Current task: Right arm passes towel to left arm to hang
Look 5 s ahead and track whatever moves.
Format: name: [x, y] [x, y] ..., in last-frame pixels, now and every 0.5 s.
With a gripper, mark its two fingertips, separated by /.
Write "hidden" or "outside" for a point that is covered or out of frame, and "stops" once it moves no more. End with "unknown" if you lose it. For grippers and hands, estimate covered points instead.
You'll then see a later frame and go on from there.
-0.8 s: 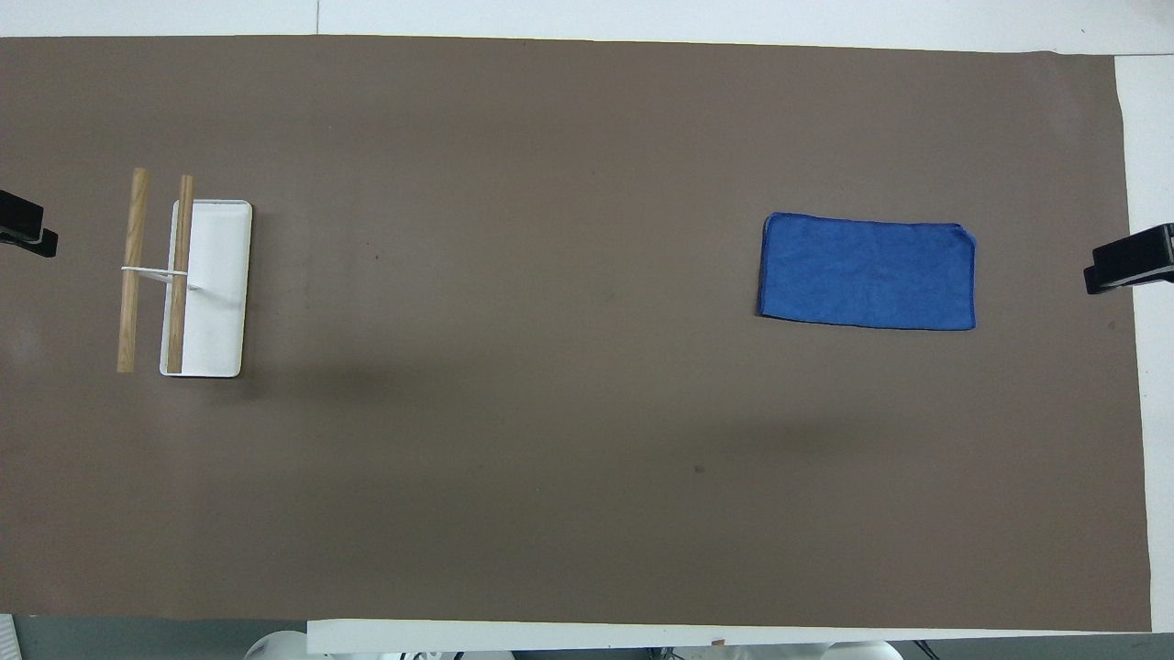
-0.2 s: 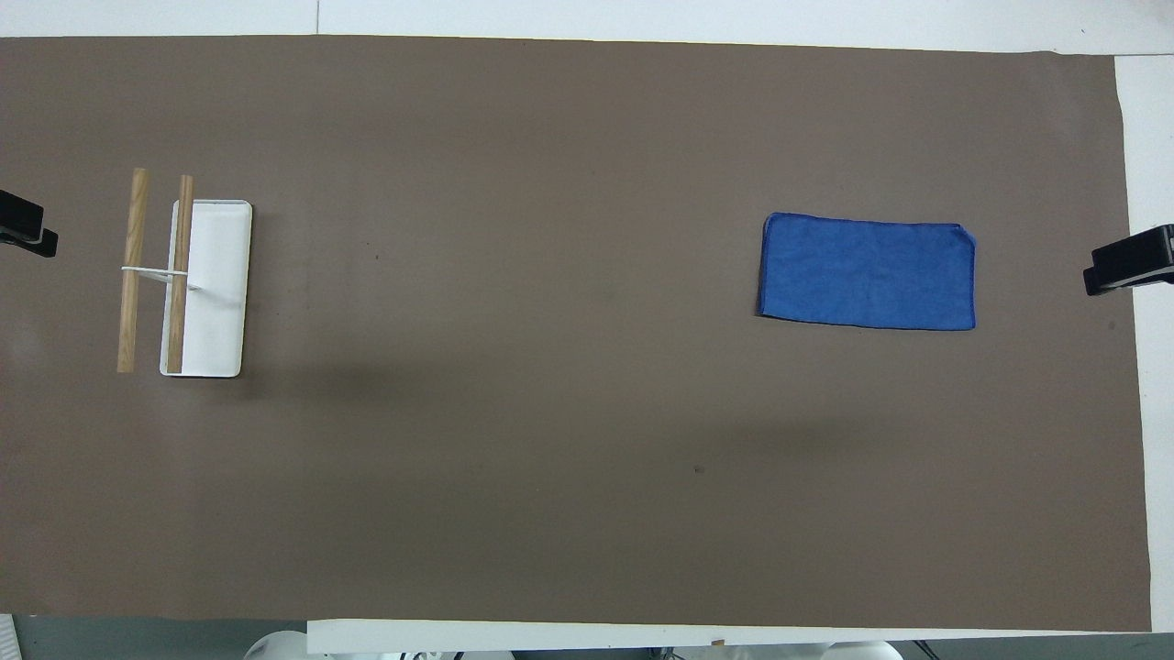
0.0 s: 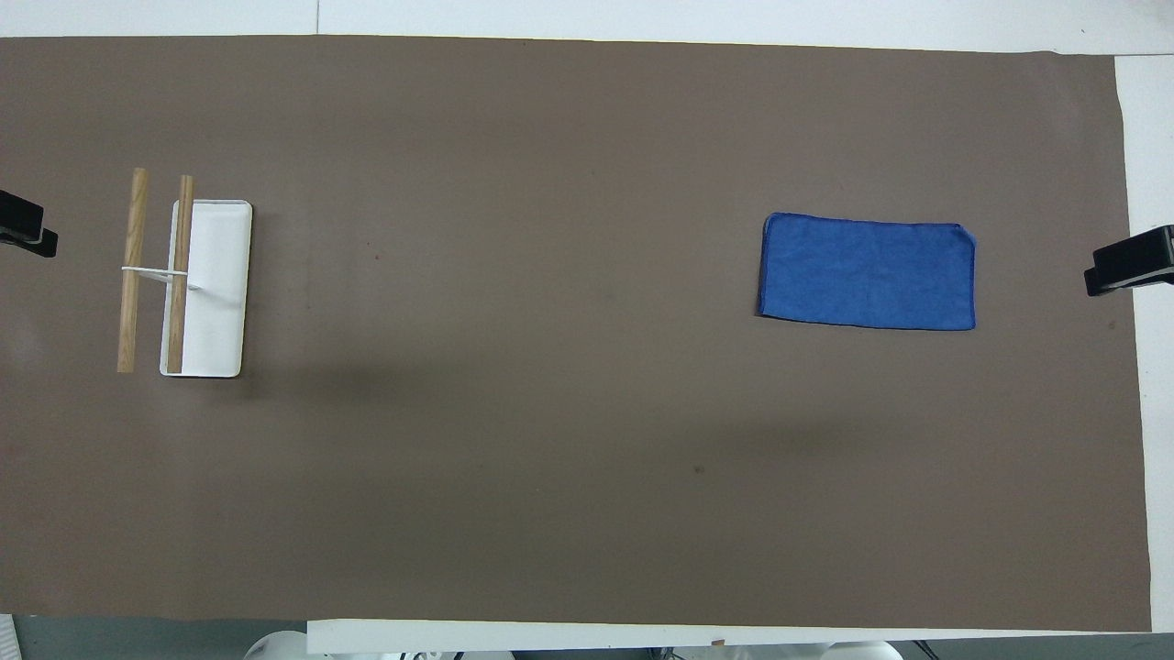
blue towel: [866, 273] [866, 273] [866, 273] [866, 273] [867, 272] [868, 271] [817, 265] [672, 258] [519, 255] [460, 259] [460, 259]
robot's left gripper: [43, 244]/outside [43, 244]/outside [43, 244]/outside [43, 244]/outside [43, 244]/outside [43, 244]/outside [44, 251]/outside [77, 268]/outside [317, 252]/[239, 301] [368, 218]/[326, 302] [395, 207]/[376, 290]
robot's right gripper: outside/[1094, 282] [1056, 222]/[968, 229] [887, 241]/[823, 245] [900, 269]/[838, 269] [886, 277]/[847, 277] [869, 277]/[863, 277] [841, 250]/[835, 249] [694, 243]/[690, 238] [541, 218]/[539, 211] [494, 231]/[492, 224] [496, 230]/[494, 223]

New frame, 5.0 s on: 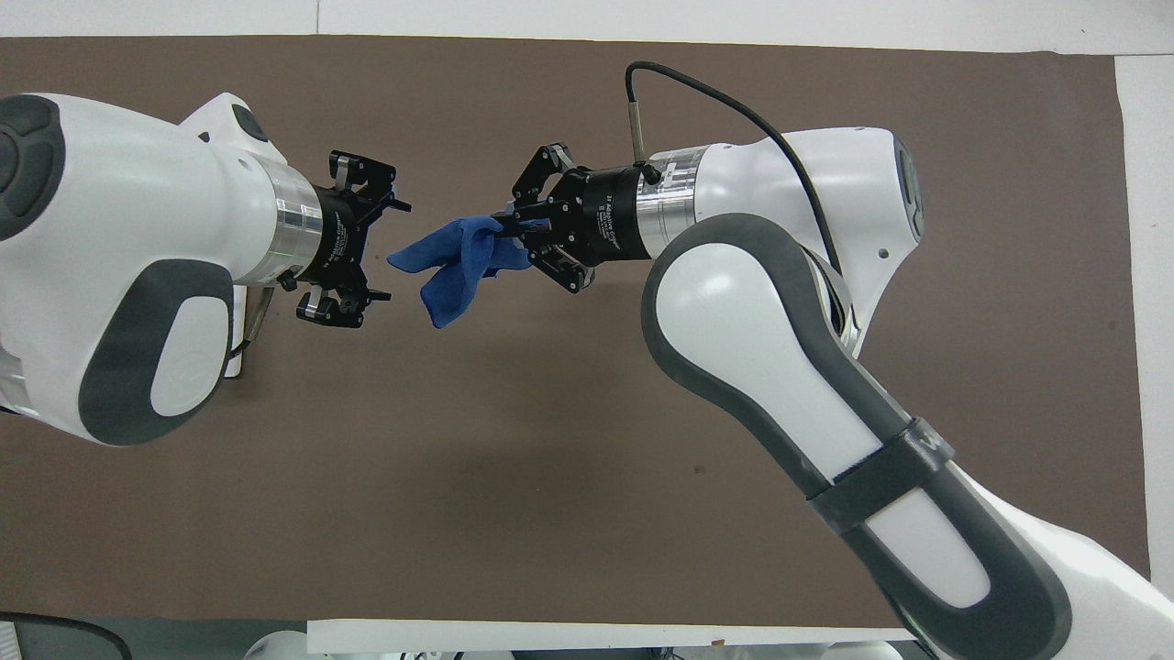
blue towel: [460, 259] [464, 262] [465, 263] [466, 267] [468, 269] [442, 271] [354, 272] [196, 254] [152, 248] [141, 240] [178, 244]
robot's left gripper: [395, 207]/[376, 290] [408, 201]/[391, 272] [425, 211]/[407, 273] [431, 222]/[417, 271] [426, 245]/[425, 247] [418, 229]/[417, 231] [310, 256]/[308, 258] [139, 229]/[138, 231] [28, 207]/[26, 209] [11, 213]/[7, 220] [0, 189]/outside
robot's right gripper: [496, 230]/[494, 223] [497, 234]/[496, 227] [498, 235]/[496, 228] [492, 240]/[491, 233] [492, 241]/[490, 234] [528, 260]/[505, 208] [755, 220]/[688, 183] [1104, 196]/[996, 200] outside/[1101, 228] outside/[1084, 263] outside/[1091, 285]

